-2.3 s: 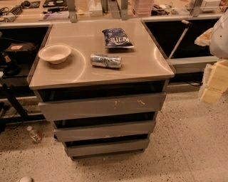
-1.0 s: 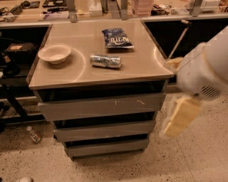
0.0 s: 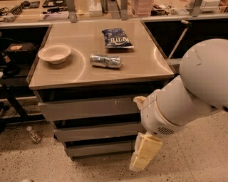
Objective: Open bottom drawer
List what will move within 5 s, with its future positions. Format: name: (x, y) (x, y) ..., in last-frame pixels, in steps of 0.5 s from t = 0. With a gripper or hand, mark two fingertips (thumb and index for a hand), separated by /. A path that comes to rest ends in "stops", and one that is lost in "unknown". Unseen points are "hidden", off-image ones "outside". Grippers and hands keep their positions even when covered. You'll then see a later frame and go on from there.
robot gripper with yellow fingers: (135, 99)/(134, 169) (132, 115)/(128, 178) (126, 133)/(119, 181) (126, 135)/(118, 181) (126, 140)/(116, 181) (128, 139)/(119, 176) (128, 140)/(119, 174) (128, 141)/(119, 174) (127, 143)/(119, 173) (127, 143)/(118, 172) (127, 141)/(118, 169)
human hand: outside (0, 173)/(2, 164) outside outside (0, 174)/(13, 169) outside outside outside outside outside outside

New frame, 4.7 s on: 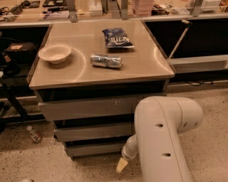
gray drawer: (107, 148) (107, 148) (107, 148) (107, 148) (107, 148) (107, 150) (108, 151) (108, 155) (109, 158) stops
robot gripper with yellow fingers: (126, 143)/(118, 172) (128, 140)/(118, 167) (129, 139)/(119, 164) (128, 139)/(119, 163) (128, 140)/(118, 165) (128, 144)/(119, 169) (128, 148)/(120, 172) (132, 155)/(125, 179) (134, 159)/(127, 181) (133, 160)/(126, 181) (131, 164)/(127, 181)

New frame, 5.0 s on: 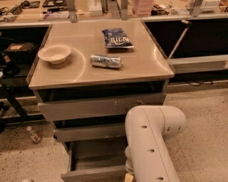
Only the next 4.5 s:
gray drawer: (109, 160) (109, 161) (110, 164) (110, 165) (110, 166) (110, 166) (110, 166) (110, 167) (111, 169) (111, 170)
robot gripper with yellow fingers: (131, 164)/(127, 181) (133, 166)/(129, 181) (139, 172)/(135, 181) (143, 175)/(139, 181) (142, 176)/(138, 181) (138, 176)/(135, 181) (135, 176)/(131, 181) (138, 178)/(135, 181) (141, 181)/(138, 181) (144, 181)/(141, 181)

